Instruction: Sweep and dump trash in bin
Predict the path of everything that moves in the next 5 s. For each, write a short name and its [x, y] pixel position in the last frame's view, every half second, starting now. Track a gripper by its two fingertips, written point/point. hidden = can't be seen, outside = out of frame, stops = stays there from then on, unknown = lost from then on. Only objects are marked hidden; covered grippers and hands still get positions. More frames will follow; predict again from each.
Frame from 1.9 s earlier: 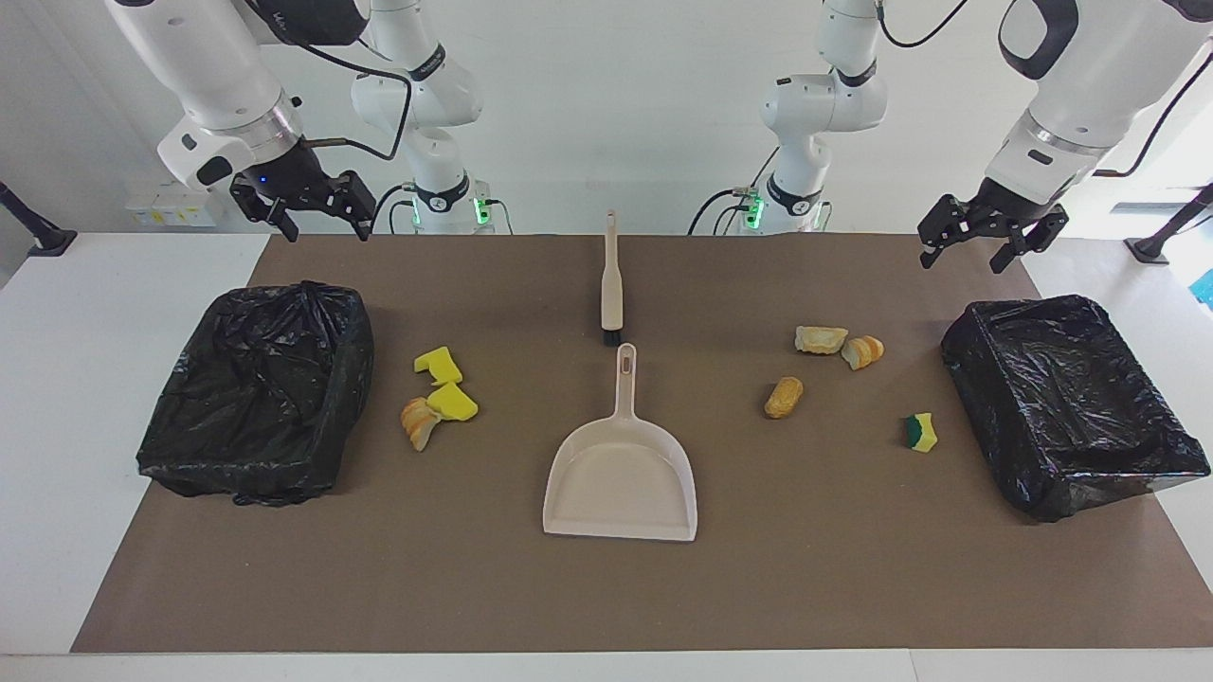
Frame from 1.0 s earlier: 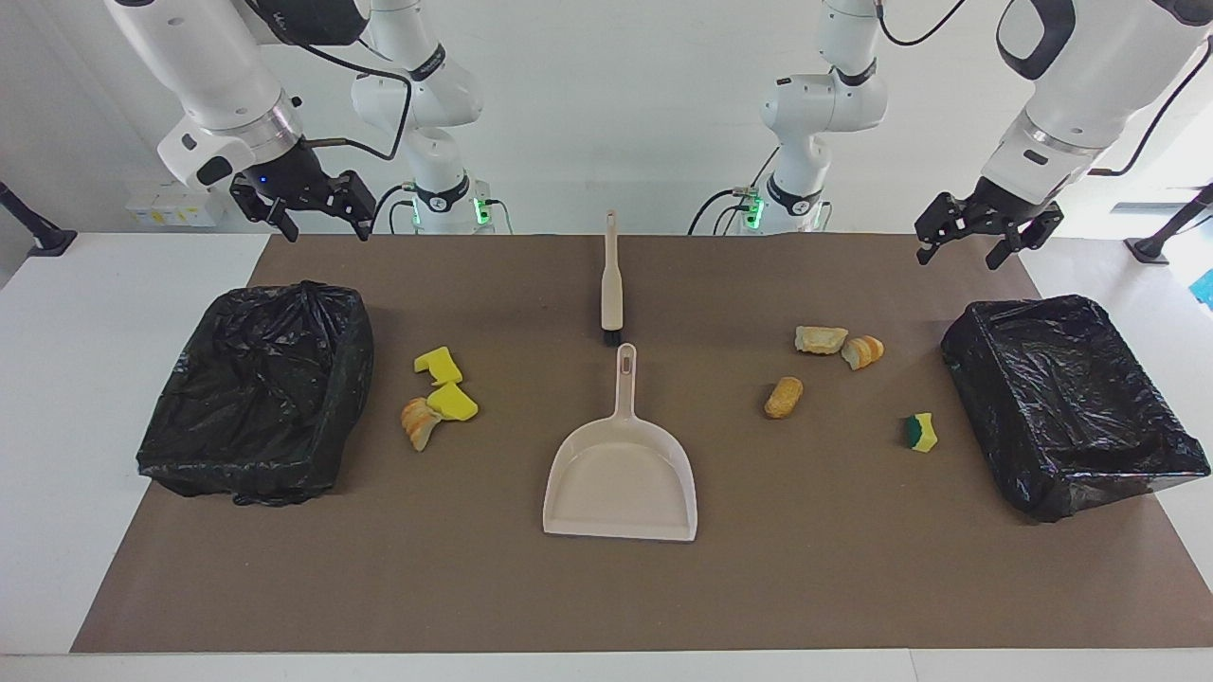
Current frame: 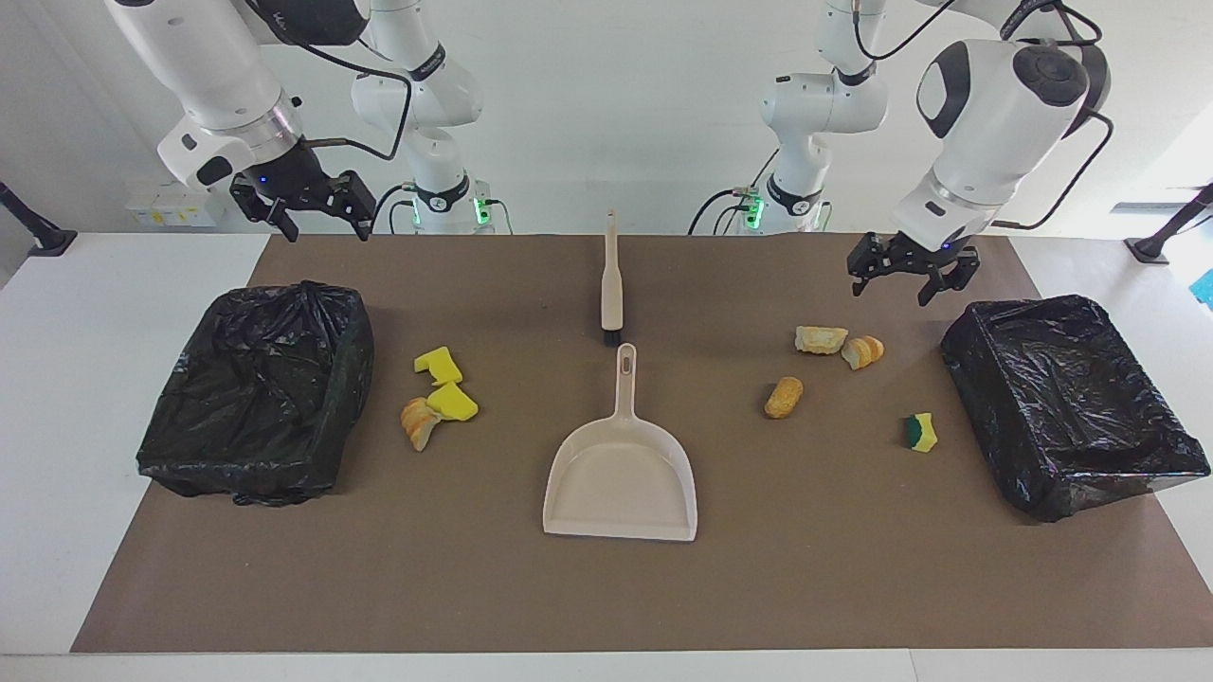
beige hand brush: [612, 280] [612, 280] [612, 280] [612, 280] [612, 280] [611, 279] [638, 282] [683, 287] [730, 296] [854, 357] [947, 382]
robot's left gripper: [862, 291]/[923, 299] [766, 317]/[822, 325] [653, 292]/[702, 300] [591, 251]/[635, 261] [586, 246]/[628, 255] [598, 253]/[617, 257] [628, 256]/[640, 257] [689, 255]/[701, 254] [745, 273]/[759, 270] [844, 321]/[859, 318] [929, 344]/[945, 341]
robot's right gripper: [297, 236]/[363, 236] [297, 236]/[363, 236] [295, 233]/[360, 233] [310, 250]/[375, 249] [439, 315]/[501, 309] [533, 352]/[591, 351] [577, 380]/[631, 385] [600, 386]/[653, 389] [609, 389]/[657, 391] [607, 395]/[625, 396] [602, 393]/[620, 393]

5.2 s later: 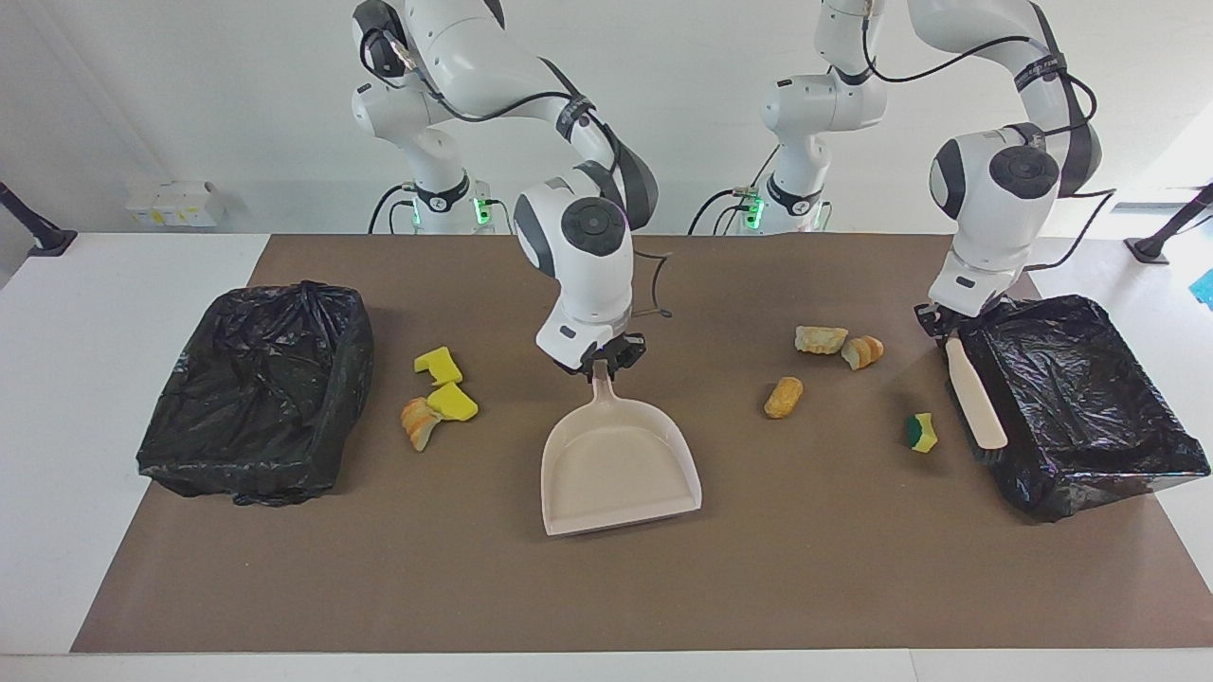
beige hand brush: [970, 385] [909, 399] [871, 392] [853, 360] [809, 342] [785, 349] [828, 363] [888, 371] [955, 370] [868, 369] [770, 356]
beige dustpan: [616, 451] [616, 397] [627, 386] [650, 371] [675, 357] stops
oval brown bread roll: [783, 396] [783, 396] [783, 396] [783, 396] [783, 396] [783, 396] hidden hidden [889, 407] [846, 405] [742, 394]
green and yellow sponge piece: [921, 432] [901, 434] [879, 425] [838, 398] [798, 388] [771, 394] [813, 406] [875, 414] [948, 412] [902, 405] hidden
robot's left gripper: [941, 344]/[957, 342] [900, 359]/[915, 361] [840, 327]/[855, 330] [838, 312]/[852, 311] [786, 306]/[799, 305] [752, 314]/[765, 314] [829, 335]/[841, 335] [863, 339]/[875, 339] [926, 335]/[938, 333] [839, 339]/[852, 338] [751, 322]/[764, 322]
robot's right gripper: [592, 380]/[610, 378] [550, 347]/[564, 337] [573, 343]/[582, 330] [587, 347]/[593, 333] [611, 346]/[615, 332] [619, 351]/[622, 337] stops

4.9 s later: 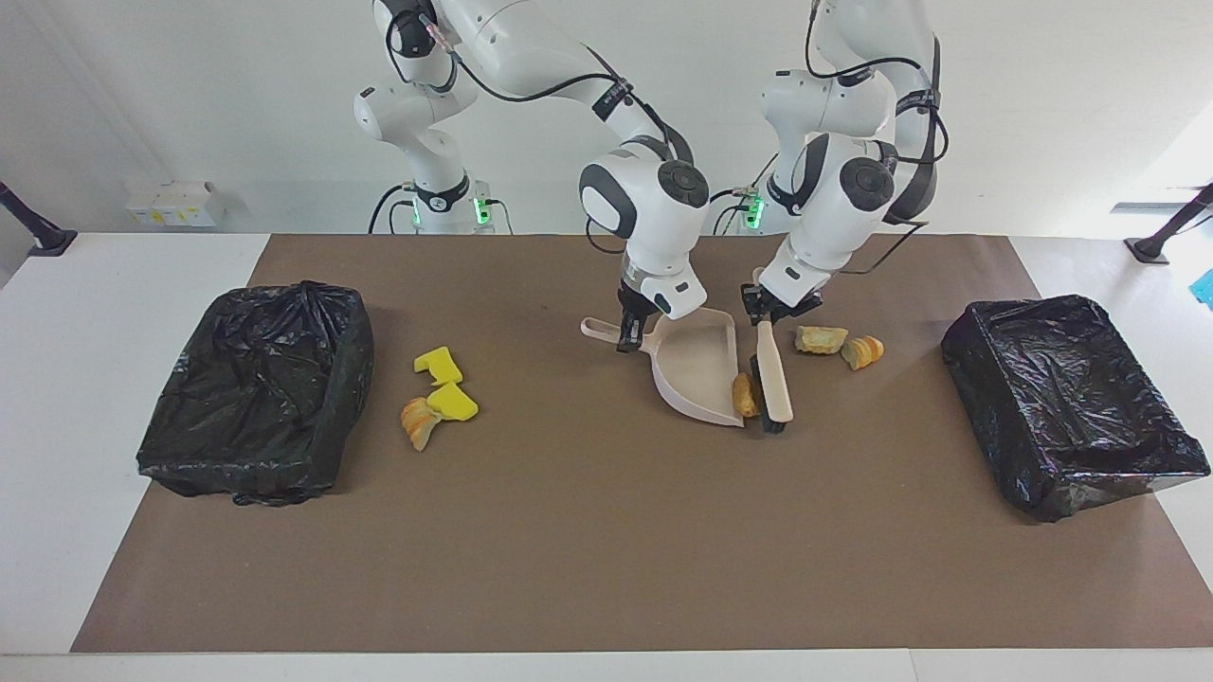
beige hand brush: [770, 358] [786, 337] [830, 303] [875, 296] [840, 306] [790, 335] [736, 336] [730, 333] [753, 333] [777, 333] [843, 333]
oval brown bread roll: [745, 394] [725, 390] [715, 385] [715, 385] [715, 385] [712, 385] [687, 390] stops
pale bread chunk: [821, 339] [821, 339] [820, 338] [819, 335] [804, 340] [751, 353] [691, 359] [677, 358] stops
small crusty bread end: [862, 352] [862, 352] [862, 352] [862, 352] [840, 359] [778, 387] [735, 391] [722, 396] stops
green and yellow sponge piece: hidden [781, 381] [830, 338] [855, 324] [821, 318] [769, 346] [712, 360] [705, 361] [713, 363] stops
robot's left gripper: [754, 324]/[768, 324] [768, 286]/[781, 283] [802, 270]/[811, 263] [838, 267]/[848, 261] [812, 282]/[822, 277] [762, 310]/[773, 307] [691, 306]/[703, 305] [708, 303]/[721, 302] [730, 301]/[743, 299] [772, 302]/[785, 300] [826, 298]/[839, 297]

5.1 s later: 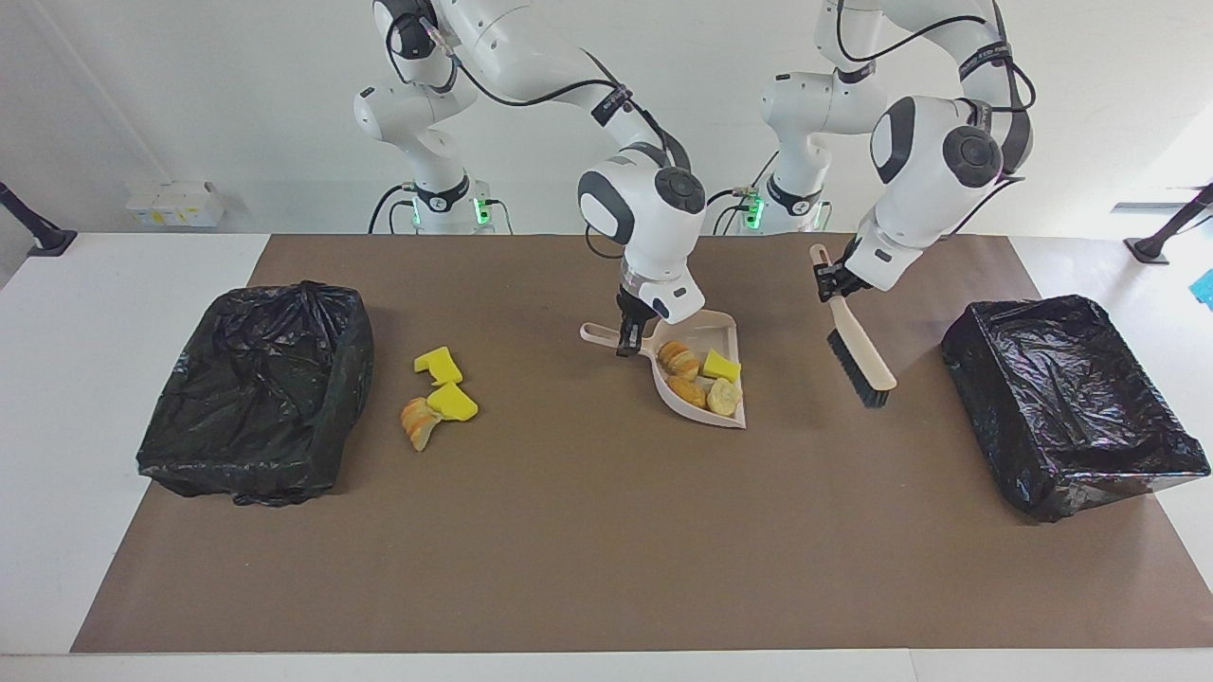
beige hand brush: [855, 333] [863, 330] [864, 331] [790, 324] [696, 302] [678, 296] [673, 293] stops
beige dustpan: [682, 362] [679, 365] [668, 378] [539, 392] [411, 374] [268, 334] [163, 303] [150, 303] [155, 302] [190, 311] [294, 340]
oval brown bread roll: [686, 390] [682, 394] [667, 408] [528, 430] [403, 415] [268, 373] [185, 349] [235, 368] [275, 398] [250, 421] [252, 422]
pale bread chunk: [679, 358] [676, 361] [664, 372] [537, 386] [416, 372] [286, 331] [207, 311] [253, 338] [306, 373] [303, 383] hidden
small crusty bread end: [722, 396] [719, 400] [706, 417] [573, 438] [450, 421] [320, 380] [261, 358] [313, 363] [326, 359] [326, 360] hidden
green and yellow sponge piece: [720, 366] [718, 369] [708, 383] [579, 398] [456, 380] [327, 342] [248, 331] [250, 347] [243, 350] [241, 352] hidden
robot's left gripper: [830, 297]/[843, 296] [831, 296]/[844, 294] [833, 297]/[847, 296] [773, 290]/[787, 288] [679, 266]/[692, 266] [653, 262]/[665, 262] [654, 266]/[667, 265] [655, 279]/[696, 272] [724, 319]/[770, 311] [826, 327]/[879, 328] [909, 302]/[968, 306]
robot's right gripper: [623, 355]/[624, 342] [625, 355]/[627, 342] [611, 360]/[615, 346] [480, 377]/[487, 361] [341, 369]/[349, 351] [185, 320]/[194, 302] [60, 280]/[67, 261] [72, 296]/[75, 275] [67, 292]/[70, 271] [131, 304]/[139, 285] [223, 304]/[238, 289]

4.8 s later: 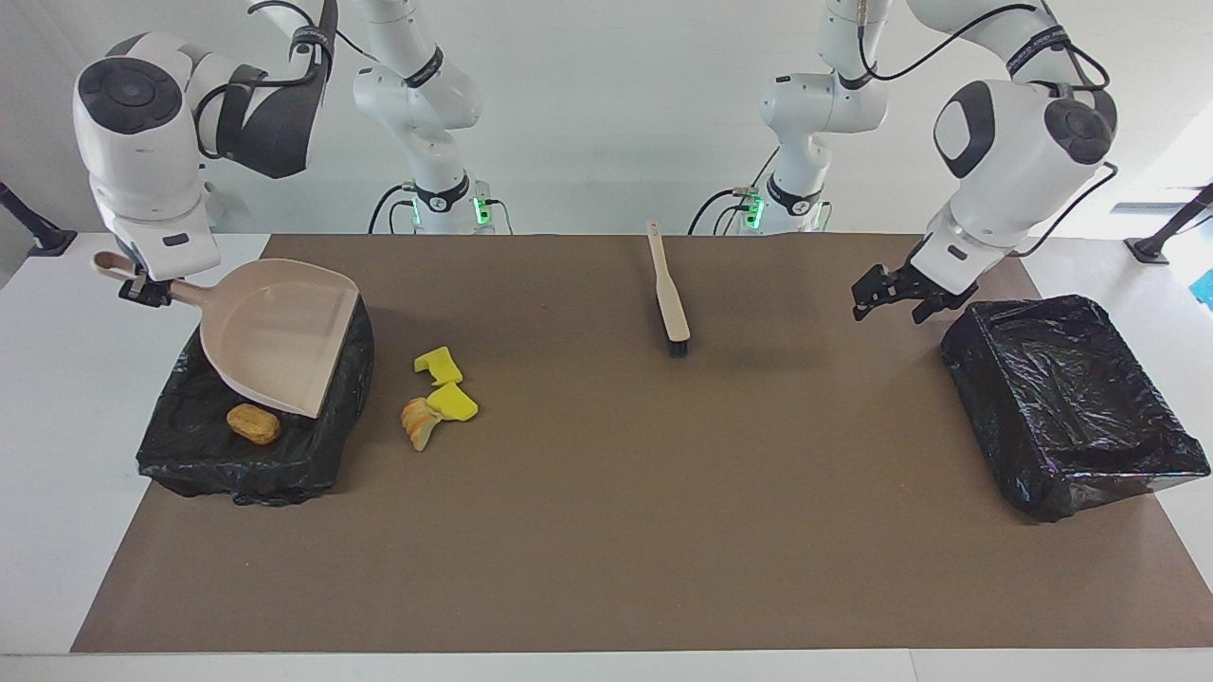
beige dustpan: [256, 328] [347, 357] [446, 381] [521, 399] [595, 418] [649, 440] [655, 443] stops
robot's left gripper: [885, 309]/[942, 312] [922, 290]/[983, 294] [923, 261]/[986, 266] [925, 262]/[990, 265] [925, 262]/[990, 265] [925, 261]/[990, 264] [923, 260]/[988, 263] [922, 260]/[987, 264] [919, 261]/[984, 265] [909, 259]/[973, 263] [904, 260]/[968, 265]
robot's right gripper: [183, 300]/[196, 283] [260, 310]/[277, 296] [405, 311]/[424, 301] [491, 330]/[511, 326] [600, 352]/[619, 350] [642, 376]/[659, 376] [645, 380]/[672, 380] [631, 352]/[681, 351] [641, 281]/[686, 279] [637, 248]/[674, 243] [647, 253]/[659, 251]

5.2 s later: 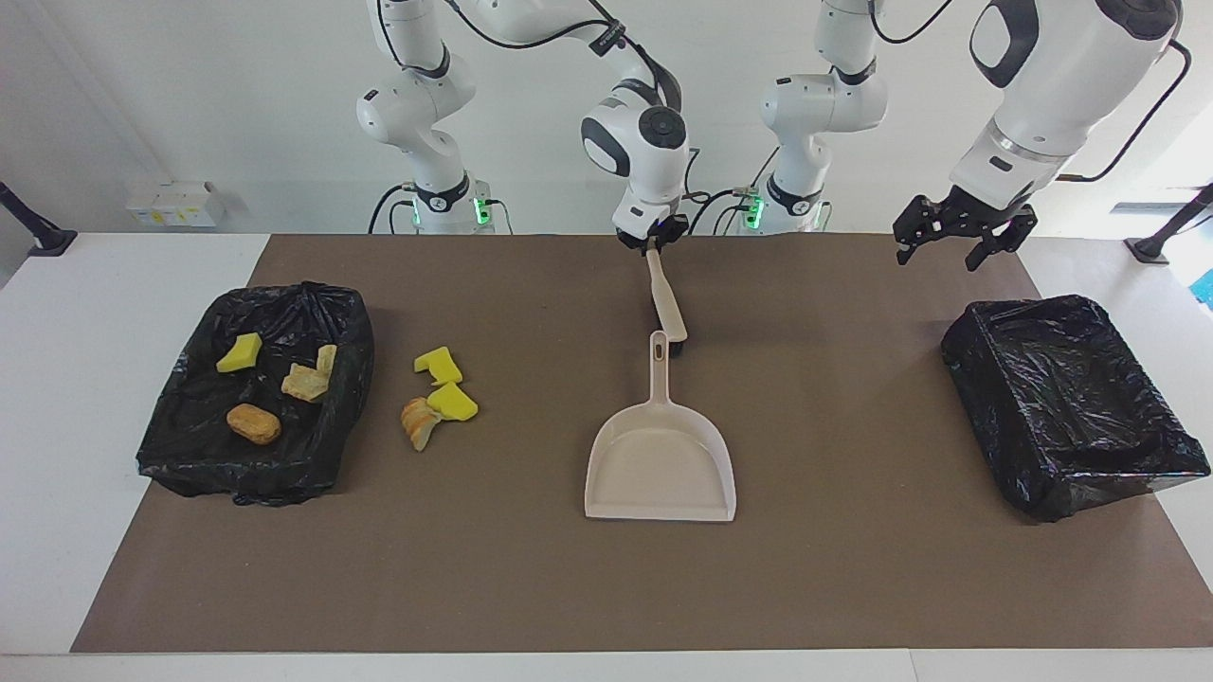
beige hand brush: [663, 292] [654, 275] [616, 267] [541, 279] [443, 316] [406, 326] [411, 338] [419, 355] [426, 362] [434, 362] [442, 360]
beige dustpan: [660, 445] [660, 445] [660, 445] [660, 445] [660, 445] [660, 445] [649, 446] [647, 456] [669, 457] [681, 424] [694, 419]
notched yellow sponge piece: [438, 364] [438, 364] [438, 364] [438, 364] [438, 364] [438, 364] [440, 365] [446, 367] [454, 369] [466, 369] [472, 369]
croissant piece: [419, 422] [419, 422] [419, 422] [419, 422] [419, 422] [419, 422] [421, 424] [426, 429] [435, 435] [442, 438] [445, 438]
robot's left gripper: [904, 260]/[968, 265] [895, 270]/[959, 276] [842, 322]/[905, 327] [733, 372]/[793, 379] [648, 367]/[702, 379] [626, 355]/[676, 369] [638, 363]/[664, 368] [656, 371]/[675, 377] [708, 371]/[726, 379] [748, 363]/[760, 377] [774, 376]/[782, 391]
robot's right gripper: [651, 253]/[663, 250] [636, 232]/[648, 230] [609, 216]/[622, 216] [542, 220]/[556, 223] [446, 260]/[460, 264] [421, 274]/[434, 280] [426, 287]/[439, 291] [430, 306]/[444, 310] [440, 308]/[454, 312] [449, 306]/[462, 311] [455, 306]/[468, 310]

